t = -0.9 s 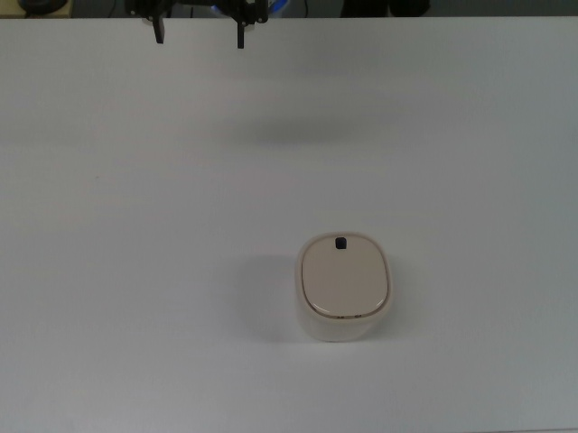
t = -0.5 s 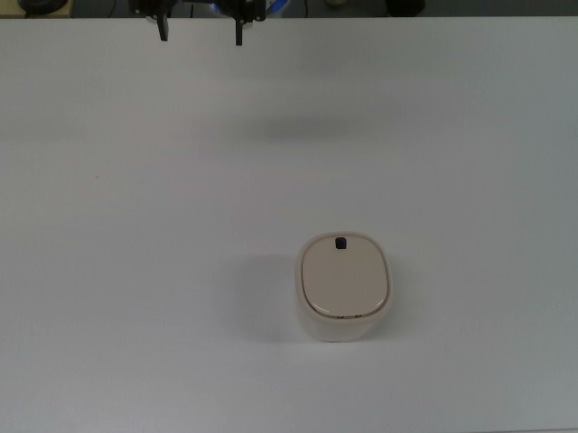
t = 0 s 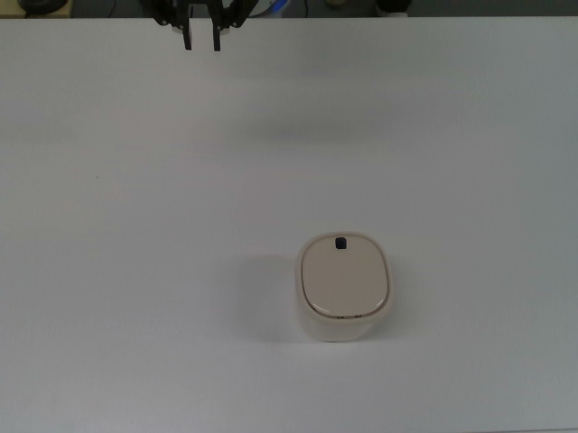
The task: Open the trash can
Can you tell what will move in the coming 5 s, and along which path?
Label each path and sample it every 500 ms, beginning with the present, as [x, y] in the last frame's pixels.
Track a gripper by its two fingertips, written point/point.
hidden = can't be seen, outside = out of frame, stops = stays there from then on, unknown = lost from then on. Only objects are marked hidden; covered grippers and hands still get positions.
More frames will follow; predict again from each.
beige trash can lid: [345, 276] [345, 276] [345, 276] [345, 276] [345, 276] [345, 276] [346, 275] [352, 291] stops
gripper: [191, 45]/[218, 46] [206, 49]/[206, 49] [231, 109]/[232, 109] [295, 197]/[296, 197] [340, 233]/[340, 233] [341, 248]/[341, 248] [340, 248]/[340, 248] [331, 214]/[332, 214] [296, 136]/[297, 136] [257, 93]/[258, 93] [225, 63]/[240, 63]

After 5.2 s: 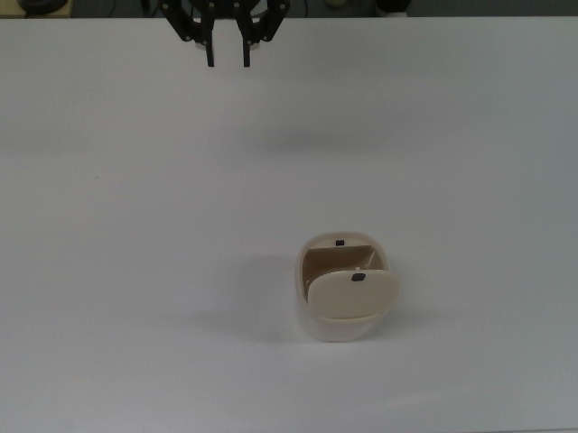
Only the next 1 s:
gripper: [215, 62]/[244, 63] [189, 55]/[258, 57] [188, 54]/[259, 57]

